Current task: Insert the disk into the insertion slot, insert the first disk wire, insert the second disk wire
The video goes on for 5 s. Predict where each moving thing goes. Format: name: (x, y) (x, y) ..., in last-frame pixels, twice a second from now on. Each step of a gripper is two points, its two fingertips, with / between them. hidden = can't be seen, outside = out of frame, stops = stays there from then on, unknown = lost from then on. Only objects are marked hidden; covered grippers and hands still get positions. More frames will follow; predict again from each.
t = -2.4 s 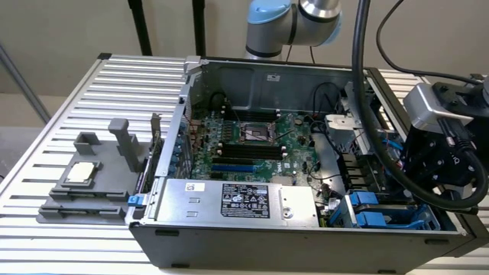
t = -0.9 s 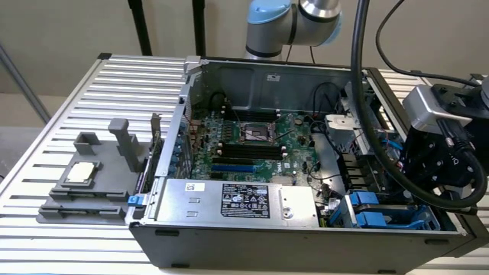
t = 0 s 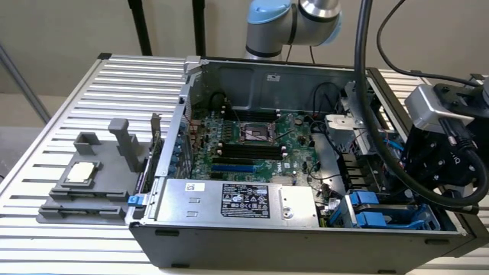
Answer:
gripper: (398, 193)/(400, 198) (397, 193)/(398, 198) (396, 193)/(397, 198) (397, 188)/(400, 198) (391, 187)/(394, 197) (390, 187)/(392, 197) (389, 187)/(392, 197) (389, 187)/(392, 197) (393, 182)/(396, 192) (402, 173)/(405, 183) (406, 168)/(409, 178)

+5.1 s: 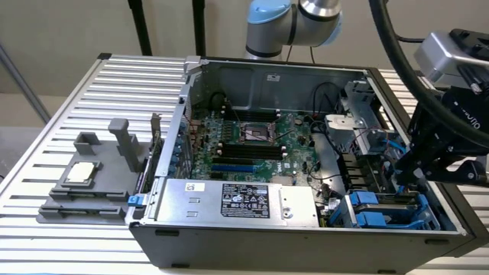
gripper: (404, 169)/(408, 179) (400, 170)/(403, 179) (398, 172)/(401, 182) (396, 175)/(400, 185) (396, 178)/(398, 182) (390, 179)/(391, 183) (389, 183)/(390, 187) (388, 185)/(390, 189) stops

